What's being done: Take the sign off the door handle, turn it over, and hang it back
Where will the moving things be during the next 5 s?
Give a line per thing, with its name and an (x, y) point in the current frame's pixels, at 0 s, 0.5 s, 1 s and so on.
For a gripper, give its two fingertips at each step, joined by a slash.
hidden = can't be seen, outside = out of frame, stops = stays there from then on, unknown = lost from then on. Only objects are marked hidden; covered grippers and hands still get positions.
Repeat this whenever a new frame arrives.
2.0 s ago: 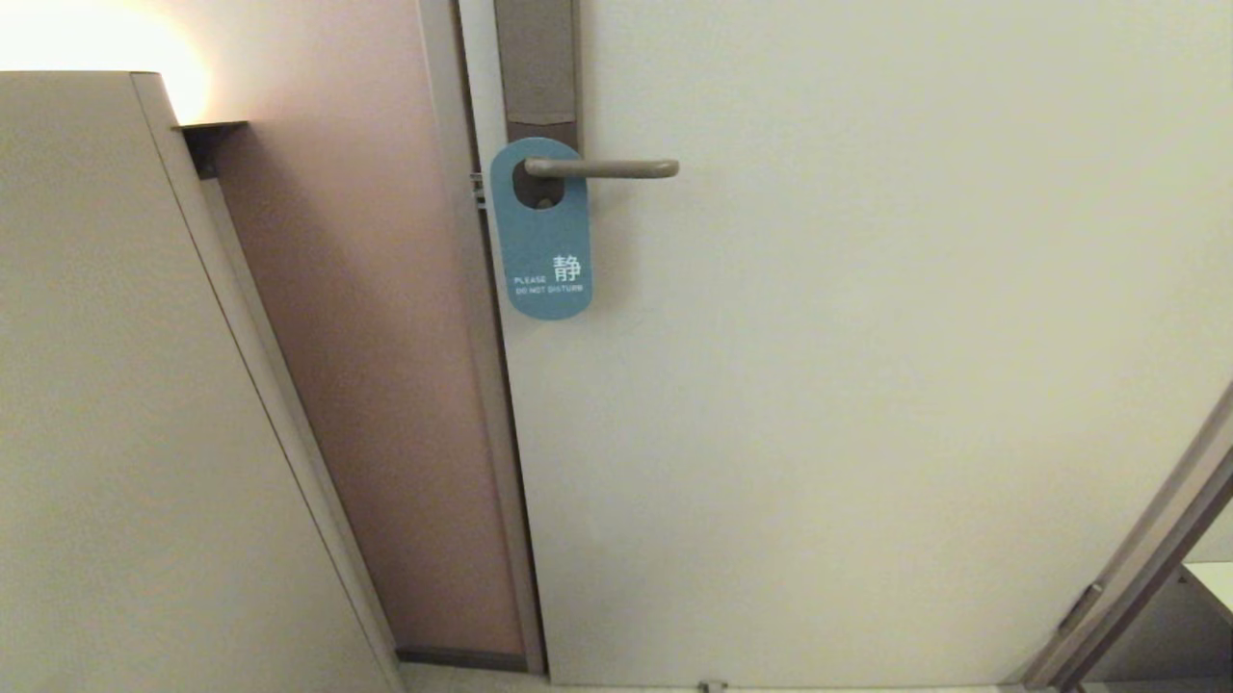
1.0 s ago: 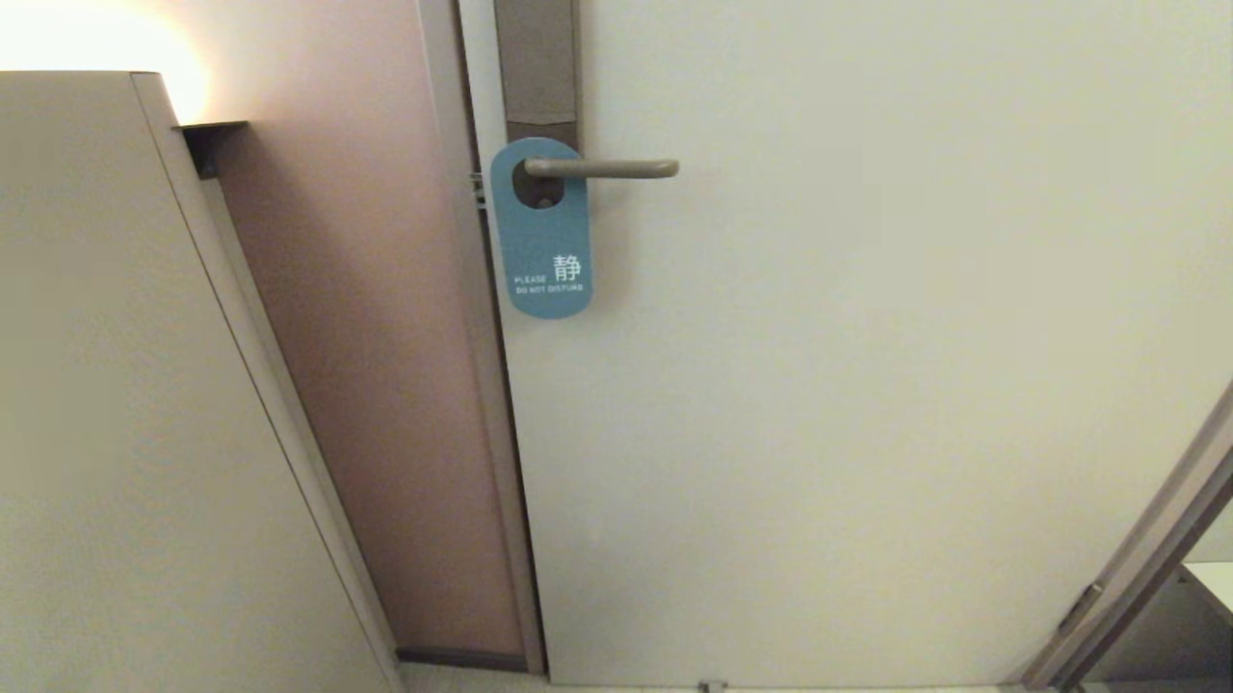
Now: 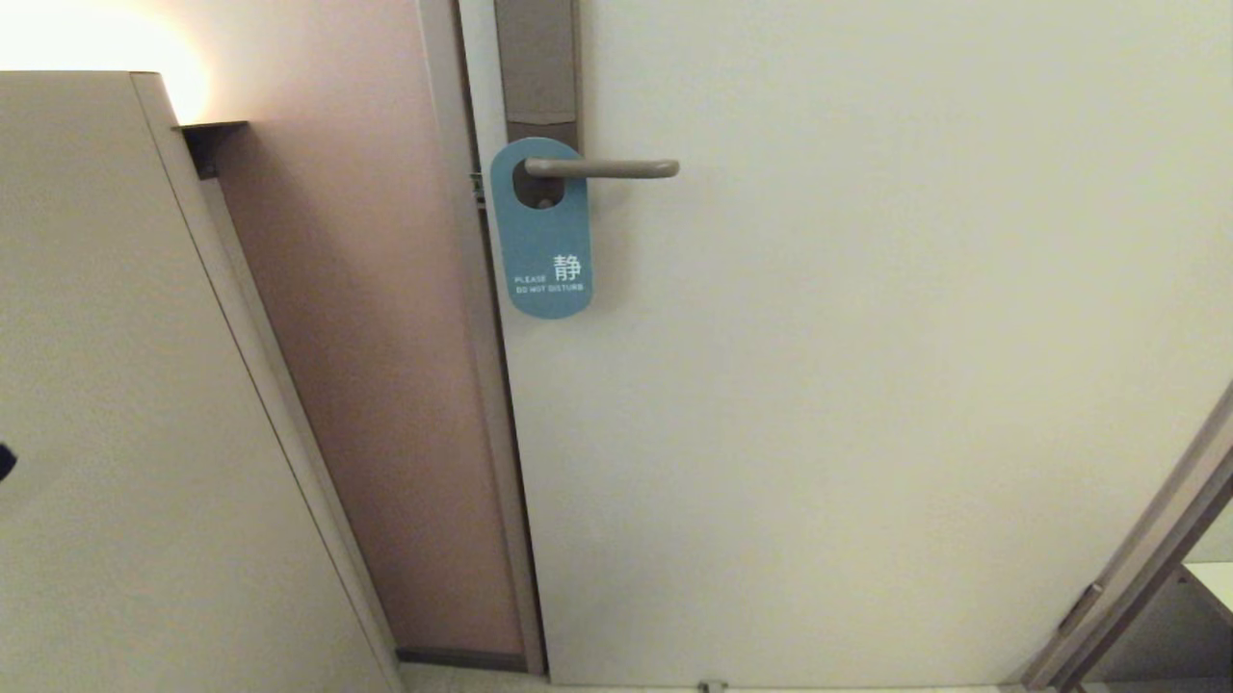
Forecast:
robot's left gripper: (8, 464)/(11, 464) (194, 317)/(196, 317) (305, 330)/(307, 330) (376, 322)/(377, 322) (428, 313)/(429, 313) (447, 308)/(448, 308) (471, 304)/(472, 305) (481, 309)/(482, 310) (476, 287)/(504, 297) (481, 264)/(514, 285) (487, 275)/(521, 299)

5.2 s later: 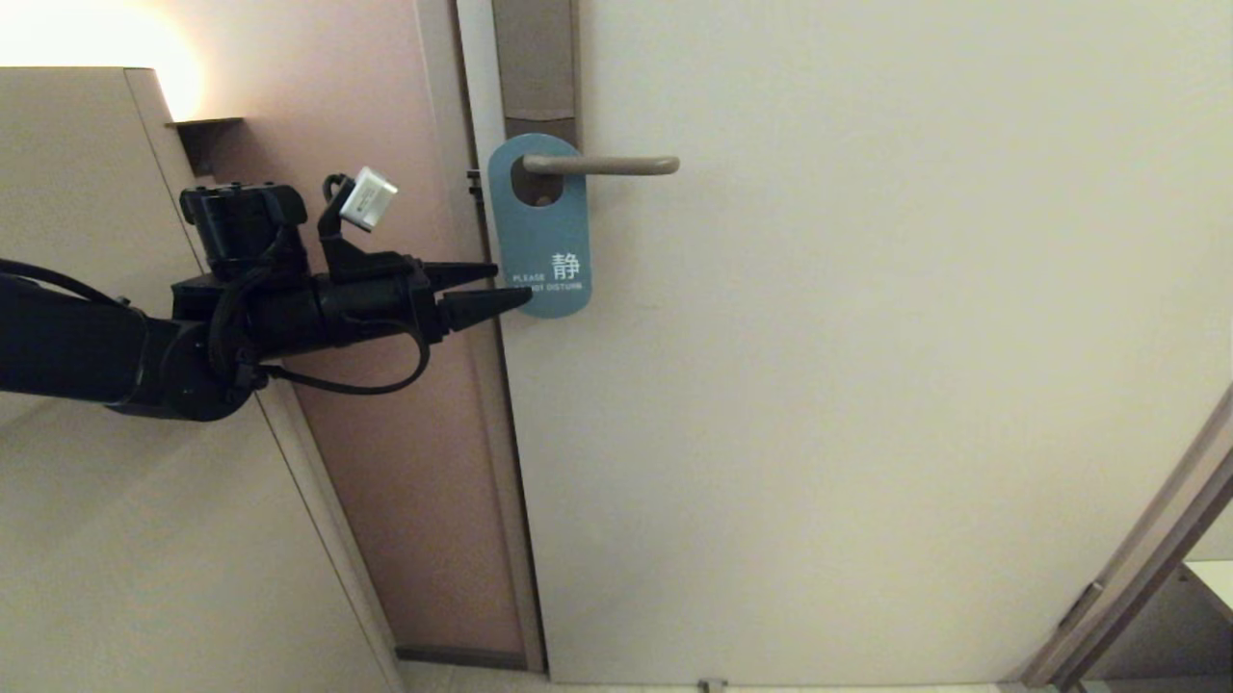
robot's left gripper: (492, 275)/(527, 300) (502, 266)/(538, 292) (518, 271)/(553, 297) (536, 264)/(572, 291) (552, 265)/(588, 294) (562, 257)/(598, 289) (570, 254)/(607, 287) (573, 248)/(611, 283) (569, 260)/(607, 294) (569, 275)/(608, 307) (568, 281)/(610, 312)

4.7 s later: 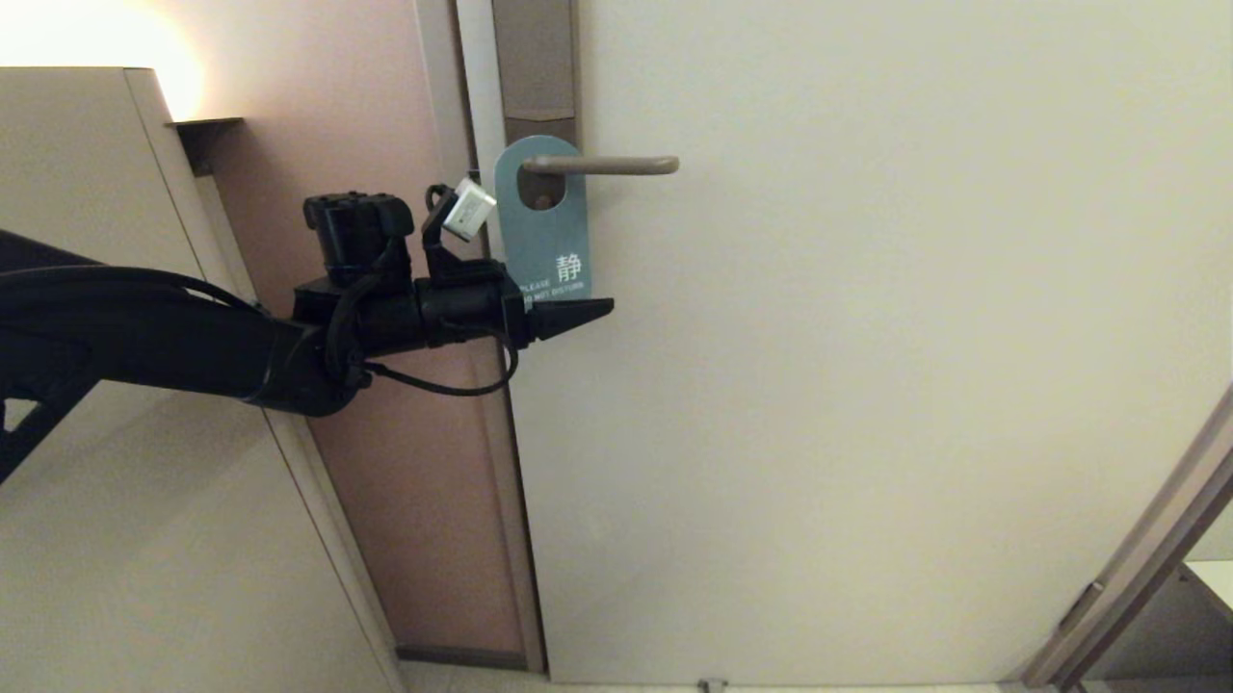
blue do-not-disturb sign: (547, 231) (547, 231) (547, 231) (547, 231) (547, 231) (549, 221) (551, 211) (561, 208) (572, 208) (592, 212) (607, 208)
robot's left gripper: (569, 278)/(609, 310) (568, 280)/(610, 311) (568, 276)/(610, 307) (567, 274)/(609, 305) (576, 282)/(587, 289) (574, 276)/(575, 277) (567, 271)/(569, 272) (574, 266)/(576, 267) (589, 268)/(591, 269) (606, 273)/(608, 274) (616, 267)/(618, 268)

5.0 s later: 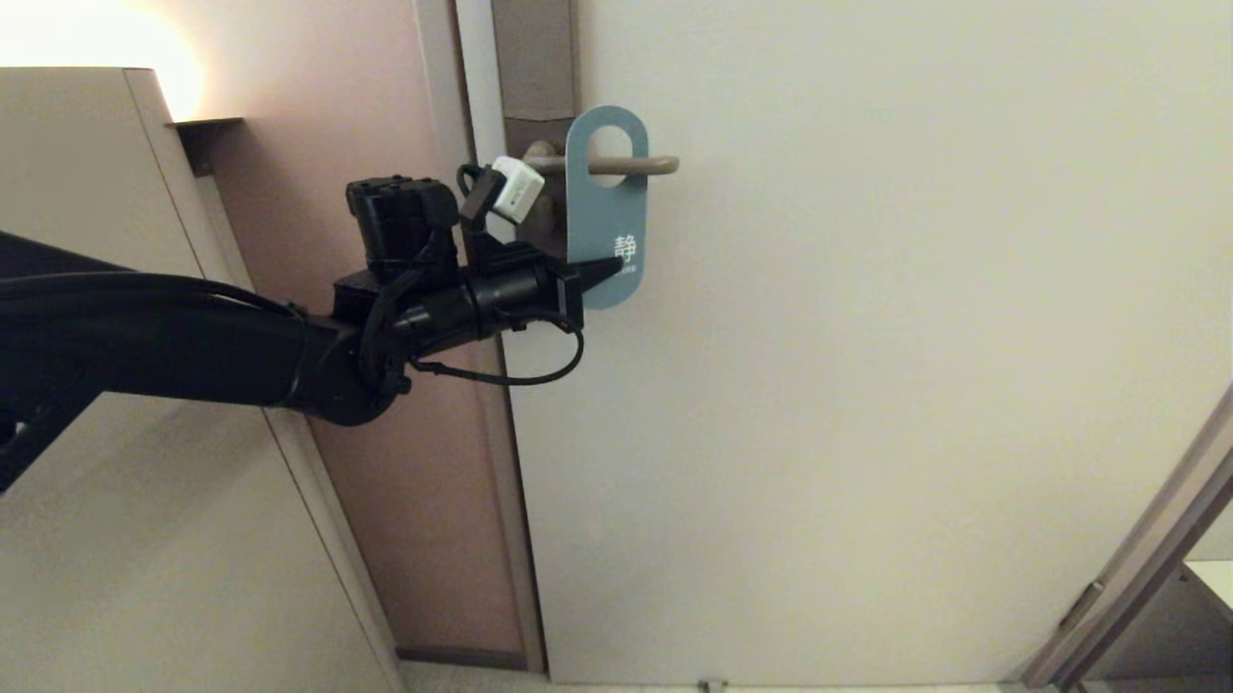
blue do-not-disturb sign: (607, 208) (627, 208) (649, 215) (674, 221) (696, 238) (719, 265) (752, 271) (782, 279) (784, 304) (818, 340) (817, 299)
robot's left gripper: (616, 267)/(618, 268) (633, 266)/(634, 267) (654, 268)/(657, 269) (677, 279)/(679, 280) (684, 300)/(686, 301) (724, 347)/(727, 349) (772, 380)/(775, 383) (763, 388)/(766, 391) (763, 416)/(766, 419) (798, 457)/(801, 460) (795, 383)/(798, 386)

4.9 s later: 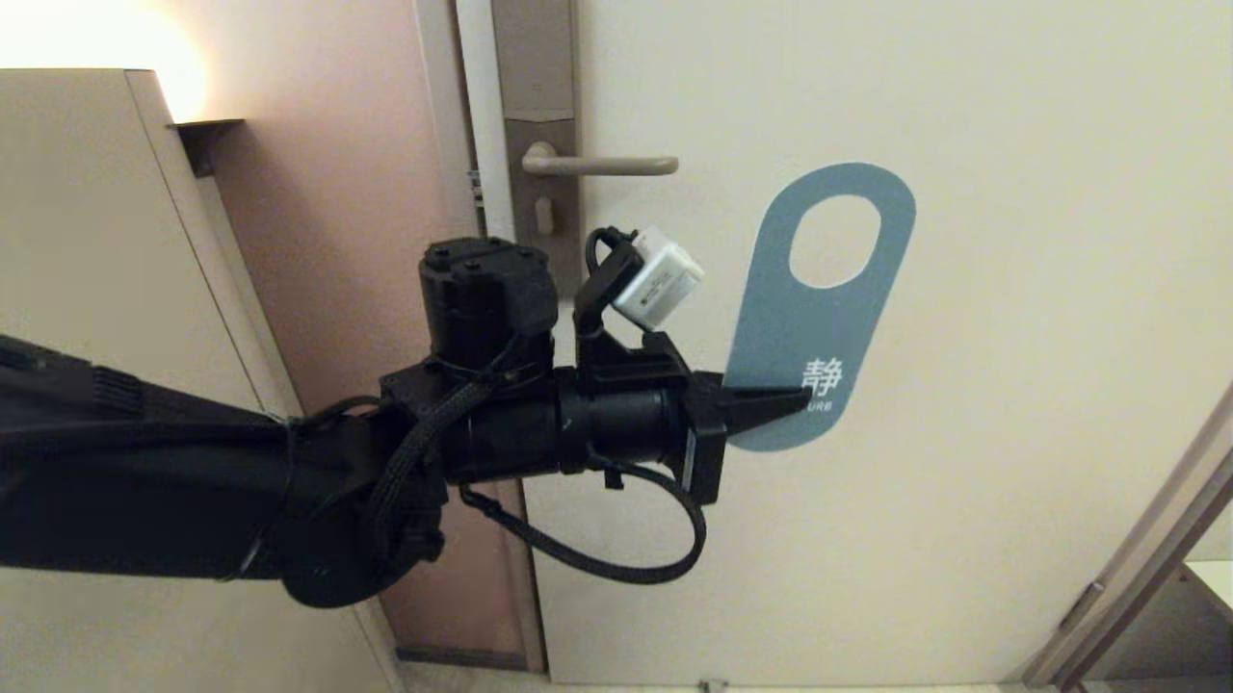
blue do-not-disturb sign: (817, 306) (814, 253) (813, 222) (814, 217) (816, 209) (822, 214) (822, 225) (815, 235) (820, 234) (817, 227) (810, 220)
robot's left gripper: (798, 400)/(800, 403) (803, 308)/(805, 309) (803, 309)/(806, 311) (803, 307)/(805, 309) (807, 291)/(809, 292) (814, 304)/(817, 306) (825, 313)/(827, 315) (812, 315)/(814, 316) (816, 316)/(818, 317) (815, 312)/(817, 313) (806, 303)/(808, 304)
robot's right gripper: outside outside outside outside (1191, 455)/(1192, 454) (1015, 385)/(1016, 384) (944, 394)/(944, 393) (934, 409)/(935, 408) (926, 387)/(927, 387) (912, 351)/(914, 350) (882, 362)/(899, 348)

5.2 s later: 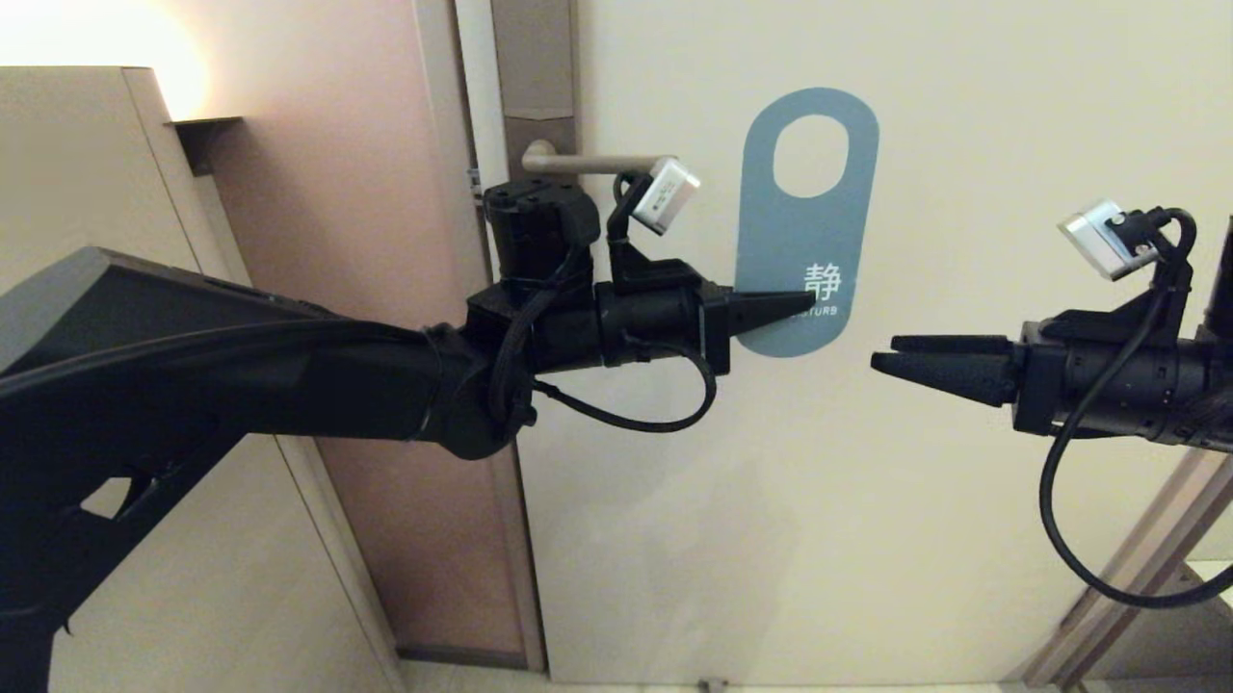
blue do-not-disturb sign: (807, 221) (822, 225) (844, 218) (860, 232) (875, 239) (860, 286) (855, 316) (867, 344) (874, 360) (875, 365) (867, 350)
robot's left gripper: (805, 305)/(807, 306) (828, 308)/(830, 309) (852, 303)/(855, 304) (869, 323)/(871, 324) (876, 326)/(879, 327) (865, 364)/(867, 365) (861, 405)/(863, 406) (870, 431)/(872, 432) (868, 447)/(870, 449) (860, 439)/(861, 442) (860, 428)/(862, 430)

